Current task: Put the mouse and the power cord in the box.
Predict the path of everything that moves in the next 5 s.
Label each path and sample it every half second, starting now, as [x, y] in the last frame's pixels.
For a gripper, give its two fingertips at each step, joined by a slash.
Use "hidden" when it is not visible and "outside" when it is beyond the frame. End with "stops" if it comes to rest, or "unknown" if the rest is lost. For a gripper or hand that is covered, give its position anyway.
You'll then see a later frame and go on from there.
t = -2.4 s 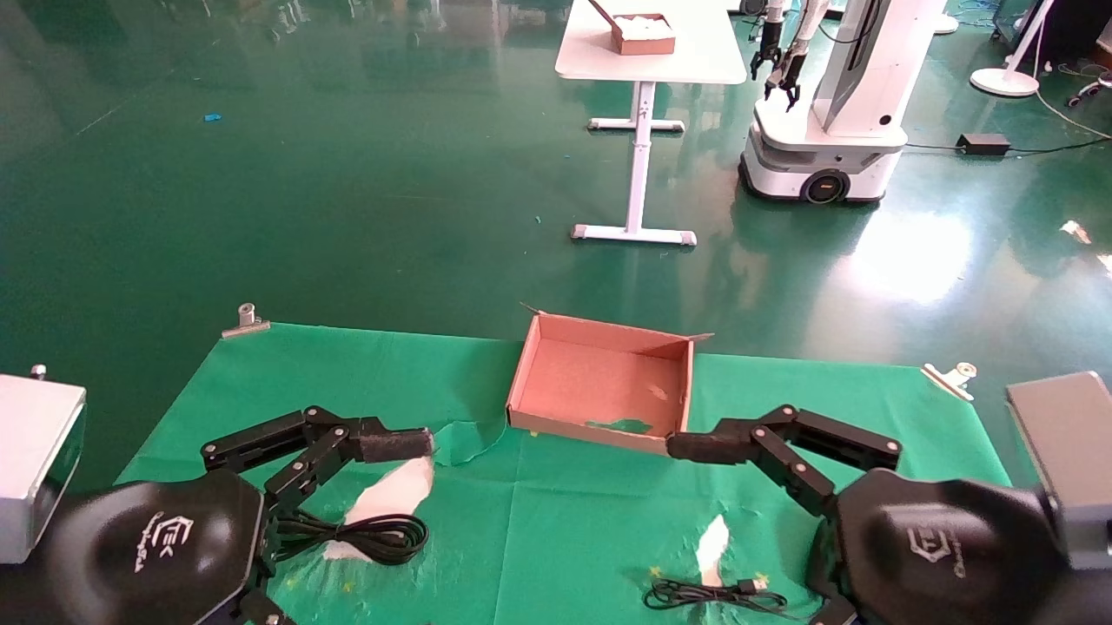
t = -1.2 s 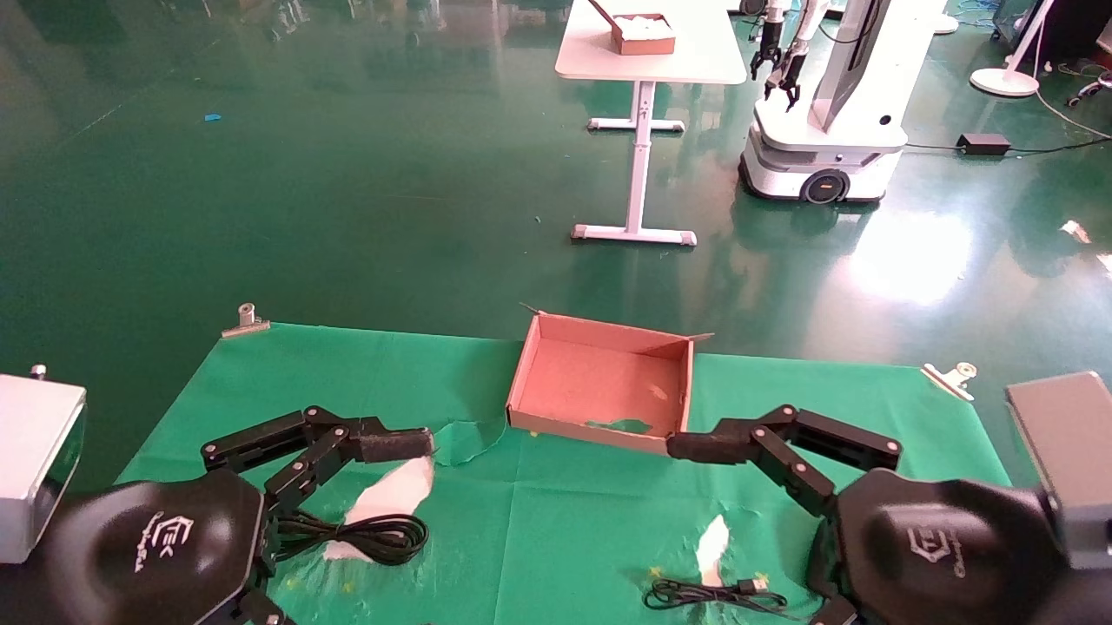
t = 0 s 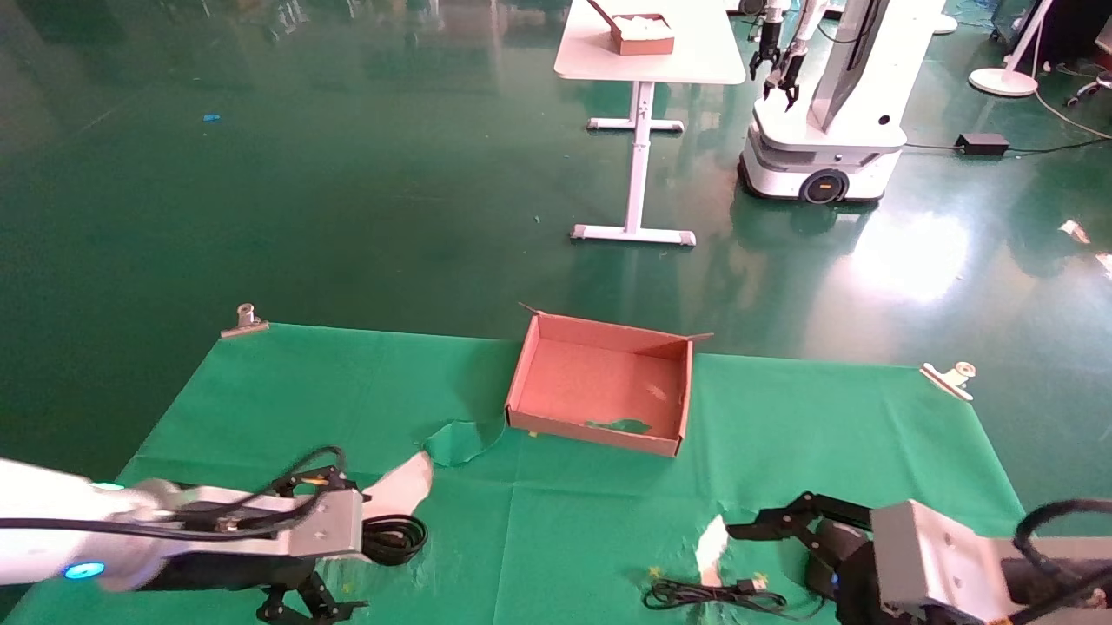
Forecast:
coiled black power cord: [339, 536] [339, 536] [339, 536] [339, 536] [339, 536] [339, 535] [340, 528] [339, 522] [359, 506] [470, 438] [581, 371]
black wired mouse: [836, 556] [836, 556] [836, 556] [836, 556] [836, 556] [836, 556] [836, 556] [836, 556] [846, 542] [895, 474] [944, 406]
robot's left gripper: [365, 601]/[372, 520] [346, 558]/[357, 489] [348, 550]/[358, 483] [348, 550]/[358, 483] [348, 550]/[358, 483] [349, 549]/[358, 484] [353, 539]/[360, 493] [358, 526]/[360, 507] [374, 477]/[374, 467] [552, 355]/[553, 344] [606, 359]/[608, 350]
robot's right gripper: outside/[738, 534] outside/[756, 543] outside/[762, 580] outside/[734, 547] [714, 605]/[704, 531] [713, 602]/[702, 532] [709, 595]/[702, 541] [704, 581]/[701, 557] [709, 524]/[708, 517] [787, 367]/[788, 361] [876, 277]/[877, 271]

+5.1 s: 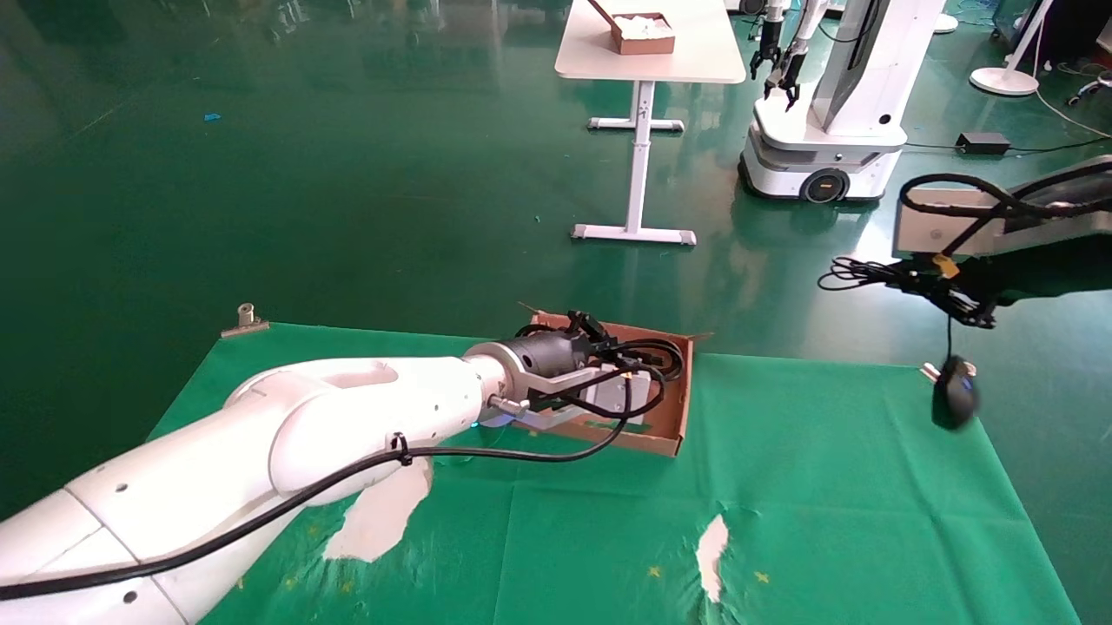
coiled black power cord: [603, 358] [605, 404] stops
black wired mouse: [954, 392] [768, 318] [759, 401] [643, 369] [618, 364] stops
robot's left gripper: [605, 362]/[608, 352] [599, 353]/[603, 335] [466, 268]/[461, 230] [418, 281]/[406, 223] [415, 284]/[403, 222] [418, 285]/[405, 223] [418, 285]/[405, 223] [419, 305]/[404, 244] [446, 399]/[421, 342] [483, 460]/[453, 400] [491, 501]/[464, 421]
robot's right gripper: [875, 267]/[875, 261] [808, 240]/[809, 234] [695, 268]/[695, 263] [613, 322]/[613, 317] [613, 333]/[611, 326] [613, 351]/[610, 328] [593, 429]/[600, 378] [581, 475]/[602, 404] [601, 505]/[626, 414] [662, 576]/[676, 439] [678, 598]/[687, 448]

